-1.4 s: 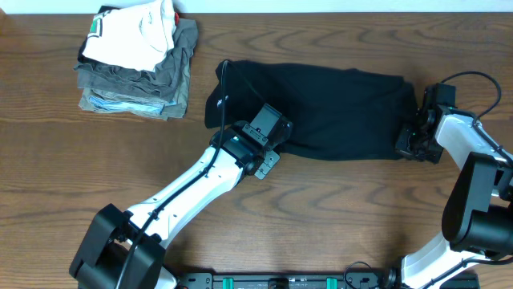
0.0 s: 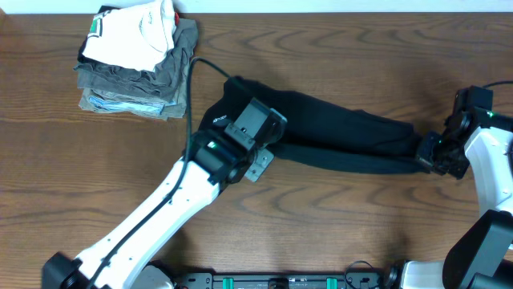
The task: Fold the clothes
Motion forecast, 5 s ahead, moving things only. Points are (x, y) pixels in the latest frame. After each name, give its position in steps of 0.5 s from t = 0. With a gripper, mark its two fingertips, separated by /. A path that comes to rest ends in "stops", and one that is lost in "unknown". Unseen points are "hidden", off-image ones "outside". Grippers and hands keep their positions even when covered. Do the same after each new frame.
black shirt: (305, 128) (307, 127) (310, 126) (311, 125) (303, 125) (303, 125) (319, 125) (342, 125) (330, 123) (318, 123) (316, 123)
robot's left gripper: (252, 147)/(253, 148) (251, 120)/(252, 121) (243, 103)/(244, 104) (239, 102)/(253, 112) (199, 95)/(233, 109) (176, 103)/(212, 113) (179, 104)/(215, 114) (179, 111)/(214, 121) stops
robot's right gripper: (428, 165)/(428, 165) (434, 140)/(434, 140) (429, 134)/(429, 134) (409, 118)/(428, 128) (402, 119)/(436, 134) (392, 126)/(424, 134) (403, 129)/(404, 129) (454, 119)/(455, 119) (403, 106)/(404, 106) (351, 103)/(351, 103) (320, 112)/(345, 112)

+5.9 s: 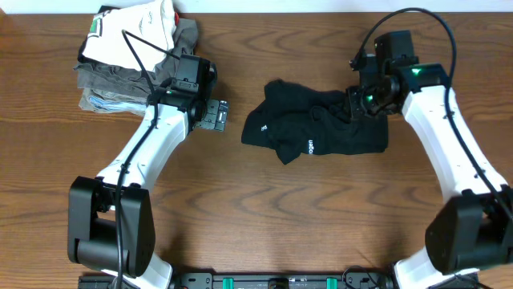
black shirt: (316, 123) (316, 123) (316, 123) (316, 123) (316, 123) (316, 123) (316, 123) (316, 123) (316, 123) (316, 122) (303, 121)
robot's left gripper: (182, 105)/(218, 115) (182, 104)/(218, 113) (182, 104)/(218, 113) (182, 104)/(218, 113) (182, 104)/(218, 113) (182, 104)/(218, 113) (199, 102)/(233, 111) (231, 114)/(260, 122) (242, 128)/(267, 132) (254, 130)/(261, 131) (243, 122)/(244, 122)
robot's right gripper: (345, 109)/(354, 109) (323, 132)/(331, 131) (306, 120)/(320, 118) (319, 107)/(334, 104) (329, 103)/(330, 103) (322, 92)/(327, 92) (317, 99)/(349, 96) (318, 112)/(346, 110) (323, 115)/(352, 114) (324, 116)/(352, 115) (329, 115)/(356, 115)

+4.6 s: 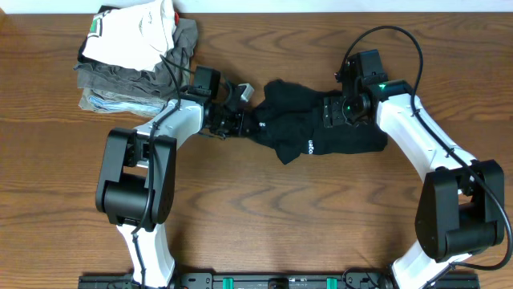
black shirt: (317, 122) (300, 120) (280, 117) (285, 117) (290, 117) (289, 116) (292, 112) (298, 112) (303, 111) stops
robot's left gripper: (259, 128)/(260, 128) (233, 116)/(233, 116) (224, 108)/(225, 108) (226, 99)/(227, 99) (294, 111)/(295, 111) (316, 114)/(316, 115) (320, 106)/(320, 107) (307, 96)/(333, 119) (261, 61)/(295, 78) (212, 65)/(249, 75) (205, 69)/(243, 78)
robot's right gripper: (324, 116)/(352, 115) (330, 115)/(357, 115) (334, 112)/(334, 112) (328, 127)/(328, 127) (317, 123)/(317, 123) (315, 124)/(315, 124) (321, 121)/(321, 121) (346, 91)/(357, 95) (338, 72)/(349, 72) (288, 89)/(305, 83) (303, 95)/(303, 95)

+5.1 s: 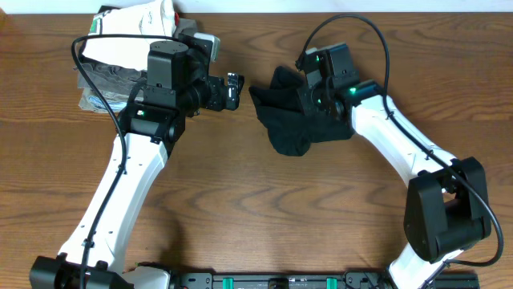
black shirt: (301, 112) (317, 109) (332, 107) (332, 111) (330, 111) (331, 110) (337, 106) (340, 105) stops
robot's left gripper: (204, 70)/(242, 78) (191, 72)/(230, 78) (191, 72)/(230, 79) (191, 72)/(230, 79) (191, 72)/(230, 80) (191, 72)/(230, 80) (191, 73)/(230, 81) stops
robot's right gripper: (303, 93)/(303, 93) (318, 70)/(318, 70) (369, 109)/(369, 109) (361, 118)/(383, 125) (360, 62)/(385, 62) (329, 77)/(349, 74) (341, 71)/(341, 71) (369, 87)/(369, 87) (369, 93)/(390, 98) (364, 62)/(364, 62) (343, 102)/(343, 102)

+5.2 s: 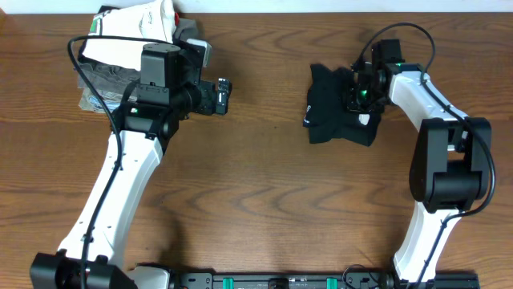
black shirt: (341, 106) (341, 106) (341, 106) (341, 106) (342, 106) (343, 102) (340, 98) (328, 97) stops
robot's left gripper: (191, 77)/(230, 86) (201, 78)/(238, 88) (285, 98)/(312, 118) (315, 97)/(338, 120) (339, 111)/(340, 111) (325, 124)/(326, 124) (293, 99)/(294, 99) (241, 85)/(249, 90) (314, 92)/(328, 109) (348, 124)/(354, 148) (342, 116)/(348, 141)
robot's right gripper: (346, 108)/(346, 108) (346, 88)/(377, 95) (398, 51)/(435, 62) (400, 54)/(437, 66) (403, 58)/(436, 68) (402, 59)/(436, 69) (401, 63)/(436, 72) stops

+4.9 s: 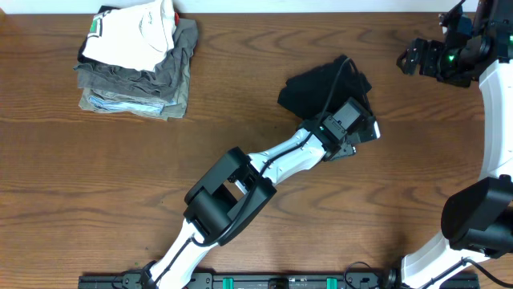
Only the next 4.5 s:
black shirt: (328, 97) (327, 96) (299, 83) (257, 58) (197, 17) (106, 6) (78, 14) (98, 24) (107, 22) (116, 20)
robot's left gripper: (341, 119)/(346, 142) (343, 115)/(344, 120) (318, 102)/(318, 104) (261, 33)/(263, 34) outside outside outside outside (126, 1)/(163, 6) (157, 11)/(194, 21)
robot's right gripper: (399, 61)/(437, 71) (399, 62)/(437, 71) (399, 62)/(437, 72) (399, 62)/(436, 71) (397, 62)/(434, 71) (390, 63)/(427, 72) (375, 63)/(412, 69) (374, 64)/(411, 70) (362, 67)/(399, 71) (362, 67)/(399, 72)

